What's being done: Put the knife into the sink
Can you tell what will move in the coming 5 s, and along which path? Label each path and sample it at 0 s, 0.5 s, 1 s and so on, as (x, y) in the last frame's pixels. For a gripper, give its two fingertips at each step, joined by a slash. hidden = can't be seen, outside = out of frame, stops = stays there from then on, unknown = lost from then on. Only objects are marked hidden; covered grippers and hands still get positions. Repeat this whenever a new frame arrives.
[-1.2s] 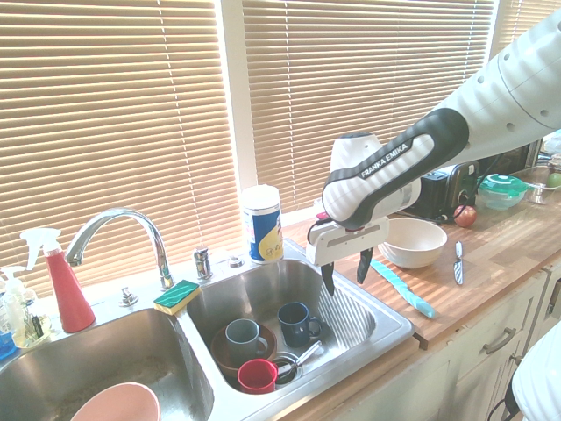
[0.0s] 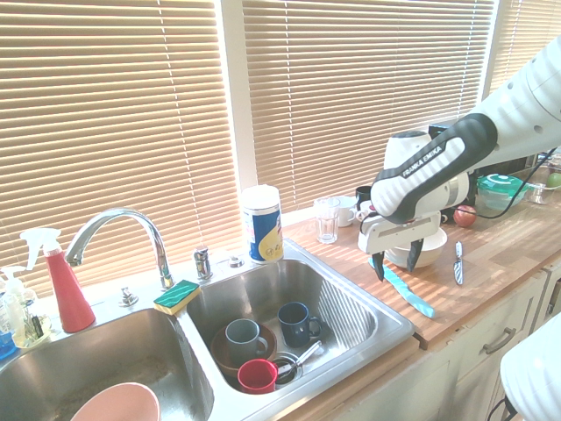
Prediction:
turquoise knife: (402, 288) (402, 288) (402, 288) (402, 288) (402, 288) (402, 288) (402, 287) (401, 287) (399, 287) (388, 261) (376, 242)
robot gripper: (382, 281)/(409, 271) (390, 288)/(418, 278) (397, 295)/(426, 286) (397, 295)/(425, 287) (396, 296)/(424, 287) (397, 296)/(421, 288) (400, 295)/(415, 289) (401, 294)/(410, 290) (399, 294)/(408, 289) (385, 267)/(394, 263) (371, 248)/(380, 244)

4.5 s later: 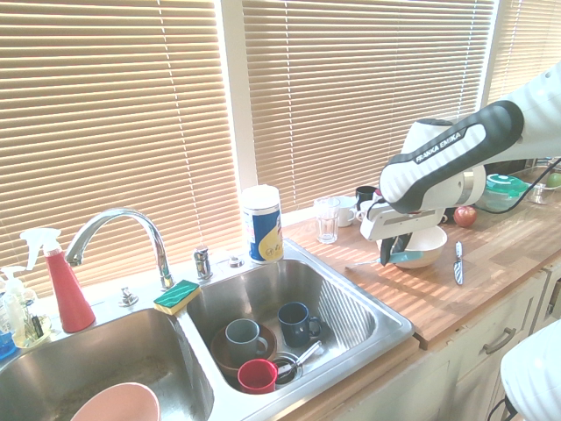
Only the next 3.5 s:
turquoise knife: (387, 260) (375, 240) (357, 243) (331, 279) (306, 314) (300, 335) (300, 347) (300, 352)
robot gripper: (384, 266)/(393, 261) (370, 247)/(380, 243) (353, 249)/(362, 245) (330, 284)/(339, 279) (308, 319)/(315, 314) (299, 340)/(307, 334) (303, 355)/(312, 349) (303, 360)/(318, 352)

